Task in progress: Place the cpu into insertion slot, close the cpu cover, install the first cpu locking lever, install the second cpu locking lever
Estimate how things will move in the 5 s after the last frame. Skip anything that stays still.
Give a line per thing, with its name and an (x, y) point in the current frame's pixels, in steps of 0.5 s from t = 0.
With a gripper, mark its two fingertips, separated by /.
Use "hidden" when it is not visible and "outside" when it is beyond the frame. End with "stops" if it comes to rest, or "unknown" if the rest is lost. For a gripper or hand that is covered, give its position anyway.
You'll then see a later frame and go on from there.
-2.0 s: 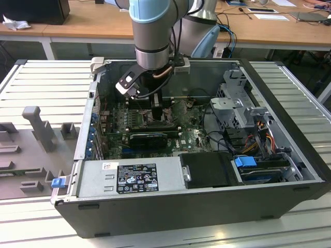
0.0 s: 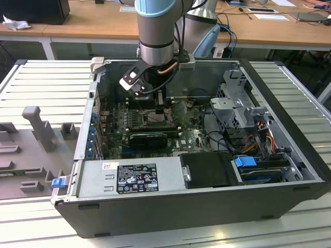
gripper: (160, 114)/(160, 114) (160, 113)/(160, 112) (160, 110)/(160, 110) (164, 109)/(164, 109) (164, 107)/(164, 107) (166, 107)/(166, 106) (167, 106)/(167, 106) (168, 103)/(168, 103) (170, 102)/(170, 102) (175, 102)/(175, 102) (177, 102)/(177, 102)

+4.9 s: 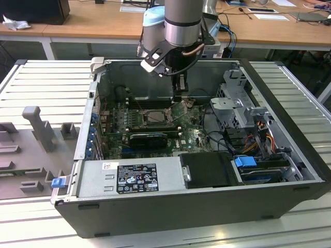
gripper: (177, 102)/(177, 102) (178, 102)/(178, 102) (179, 102)/(179, 102) (180, 103)/(180, 103) (185, 104)/(185, 104) (189, 105)/(189, 105) (192, 106)/(192, 105) (193, 107)/(193, 107) (190, 107)/(190, 107) (186, 107)/(186, 107) (185, 107)/(185, 107)

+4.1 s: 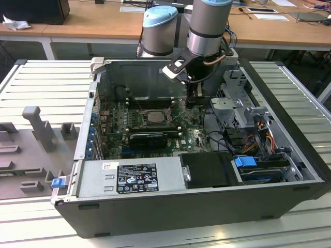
metal cpu cover: (177, 110) (176, 109) (174, 109) (173, 108) (172, 108) stops
gripper: (189, 107)/(189, 107) (186, 107)/(186, 107) (184, 107)/(184, 107) (183, 107)/(183, 107) (183, 108)/(183, 107) (182, 108)/(182, 107) (182, 108)/(182, 107) stops

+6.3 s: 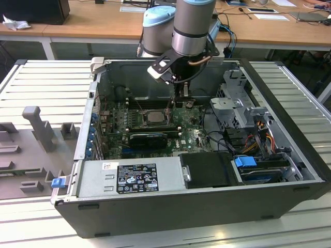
metal cpu cover: (169, 107) (169, 107) (169, 107) (168, 107) (166, 108) (159, 114) (156, 117) stops
gripper: (178, 108)/(178, 107) (177, 108)/(177, 107) (177, 108)/(177, 107) (175, 108)/(175, 108) (173, 108)/(173, 108) (171, 108)/(171, 108) (166, 110)/(166, 110) (164, 112)/(164, 112) (161, 112)/(161, 112) (159, 112)/(159, 112) (157, 112)/(157, 112)

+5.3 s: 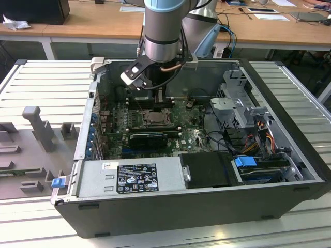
gripper: (157, 112)/(157, 112) (157, 111)/(157, 111) (157, 107)/(157, 107) (158, 102)/(158, 102) stops

